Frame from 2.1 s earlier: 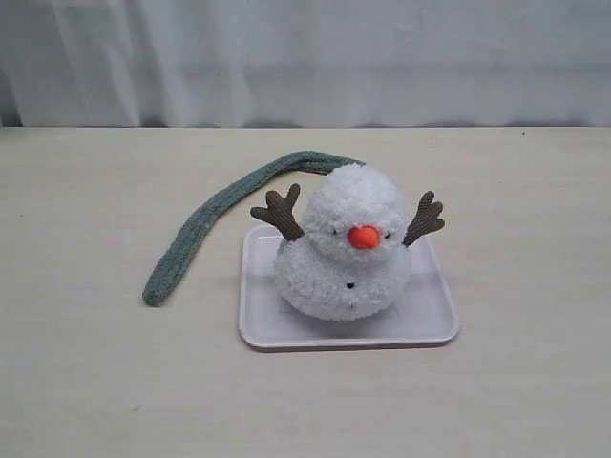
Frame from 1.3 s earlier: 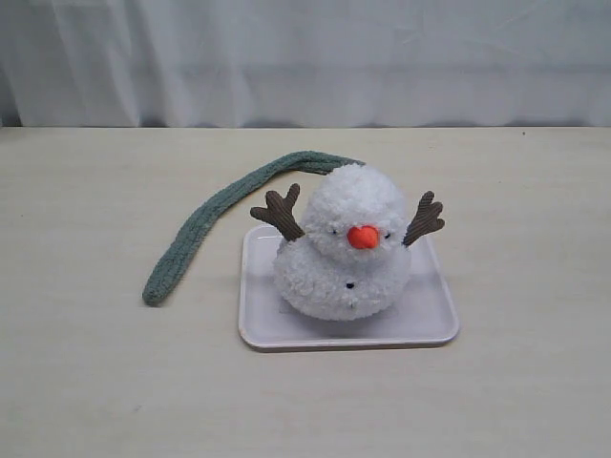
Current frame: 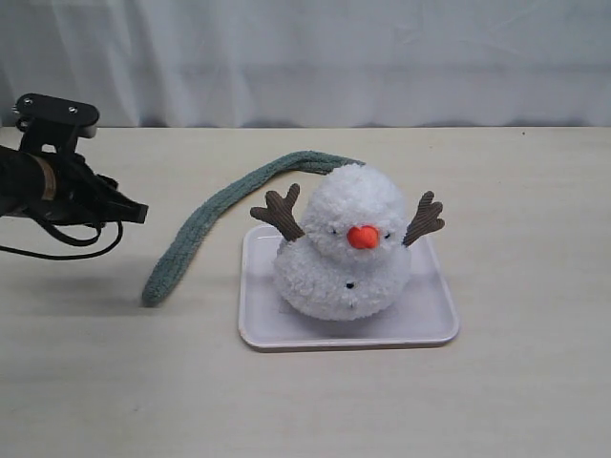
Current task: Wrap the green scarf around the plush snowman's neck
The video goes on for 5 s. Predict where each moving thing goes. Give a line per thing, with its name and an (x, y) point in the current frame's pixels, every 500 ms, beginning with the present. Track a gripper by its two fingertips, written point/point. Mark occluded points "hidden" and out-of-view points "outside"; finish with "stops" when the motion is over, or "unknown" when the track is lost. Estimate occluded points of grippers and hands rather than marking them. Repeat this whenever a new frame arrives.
green scarf: (227, 203) (227, 203) (227, 203) (228, 204) (229, 205) (208, 212) (253, 144) (368, 105) (422, 99) (508, 161) (429, 210)
robot's left gripper: (98, 200)/(123, 207) (155, 215)/(215, 250) (180, 211)/(236, 244) (181, 225)/(237, 252) (198, 239)/(209, 244) (165, 245)/(166, 246) (248, 80)/(250, 81) outside outside outside (424, 120)/(425, 122)

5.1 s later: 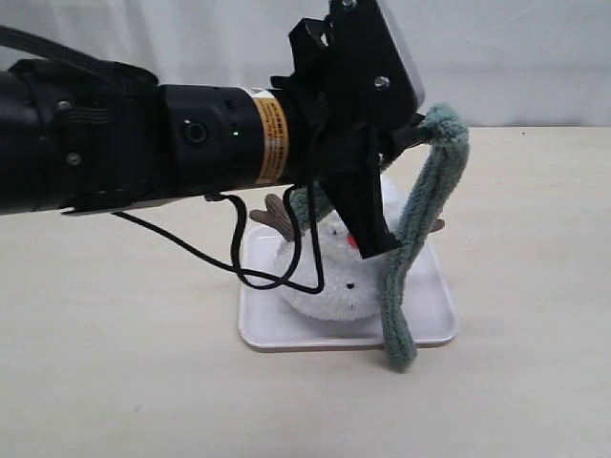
green scarf: (405, 219) (399, 208) (394, 197) (379, 196) (363, 197) (357, 213) (352, 231) (352, 255) (360, 258) (365, 263) (368, 268)
plush snowman: (347, 245) (347, 245) (347, 245) (347, 245) (347, 245) (347, 245) (347, 245) (354, 253) (369, 258) (375, 260) (376, 260)
white tray: (347, 288) (347, 288) (347, 288) (347, 288) (347, 288) (347, 288) (347, 288) (348, 289) (362, 301) (368, 305) (368, 305)
robot's left gripper: (425, 130)/(425, 132) (425, 79)/(426, 81) (378, 80)/(379, 81) (318, 68)/(319, 69) (279, 119)/(280, 120) (297, 165)/(298, 166) (296, 167)/(297, 168) (330, 223)/(331, 223) (334, 265)/(335, 266) (327, 264)/(329, 265) (318, 262)/(353, 287)

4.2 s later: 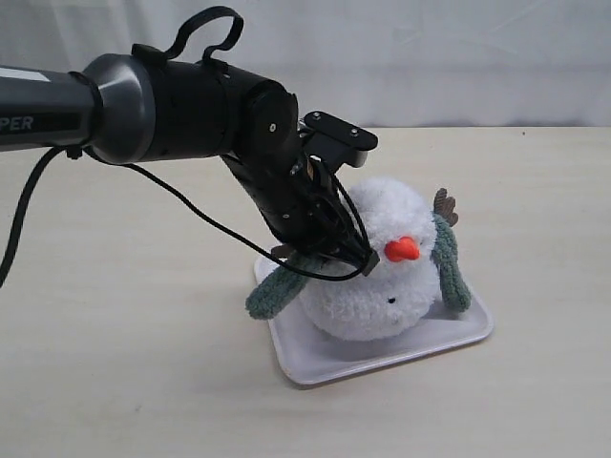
green scarf: (363, 260) (366, 265) (369, 270) (372, 275) stops
robot's left gripper: (335, 260)/(336, 261) (327, 267)/(330, 269) (343, 287)/(379, 314) (353, 284)/(389, 308) (359, 147)/(363, 150) (259, 228)/(263, 230) (234, 308)/(238, 309) (225, 199)/(228, 200) (197, 171)/(197, 171) (244, 173)/(244, 173) (118, 128)/(118, 128)

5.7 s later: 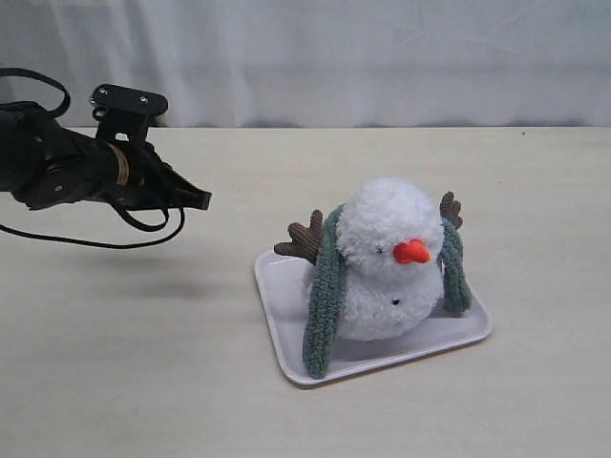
green scarf: (372, 275) (372, 275) (372, 275) (372, 275) (373, 275) (353, 262) (338, 251) (336, 248) stops
plush snowman: (378, 260) (378, 260) (378, 260) (378, 260) (379, 261) (360, 251) (345, 242) (343, 239) stops
white tray: (368, 305) (368, 305) (368, 305) (368, 305) (367, 306) (352, 295) (342, 286) (340, 283) stops
robot's left gripper: (180, 192)/(180, 192) (245, 175)/(245, 175) (178, 210)/(178, 210) (230, 240)/(230, 240) (281, 257)/(281, 257) (281, 260)/(281, 260) (263, 224)/(263, 224) (225, 186)/(225, 186) (163, 169)/(163, 169) (79, 118)/(79, 118) outside

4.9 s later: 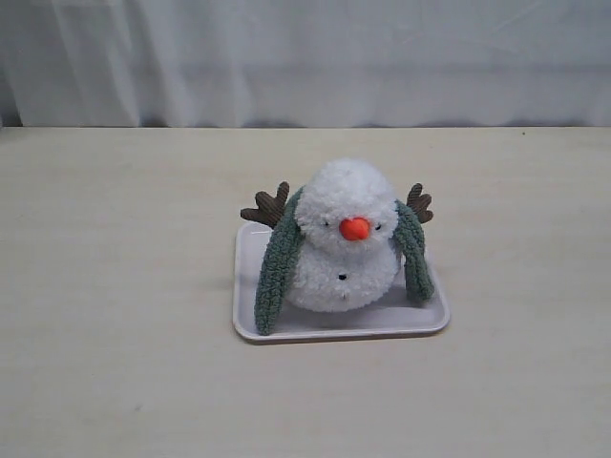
robot's right gripper: outside outside outside outside outside (454, 231)/(517, 211) (391, 266)/(435, 234) (393, 291)/(433, 256) (397, 294)/(431, 261) (409, 278)/(442, 253) (394, 295)/(413, 279)

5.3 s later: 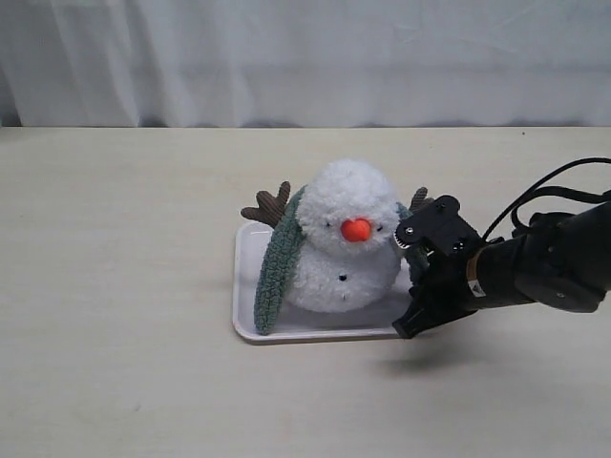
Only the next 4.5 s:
green scarf: (336, 247) (335, 248) (332, 253) (330, 259) (330, 258) stops
robot's left gripper: outside outside outside outside outside (65, 211)/(73, 217) (102, 243)/(148, 278) (218, 272)/(245, 310) (255, 263)/(280, 296) (249, 269)/(288, 321)
robot's right gripper: (412, 296)/(415, 293) (406, 300)/(409, 298) (378, 326)/(381, 323) (366, 343)/(368, 341) (359, 352)/(370, 343) (347, 361)/(380, 334) (345, 361)/(379, 334) (338, 350)/(372, 324) stops

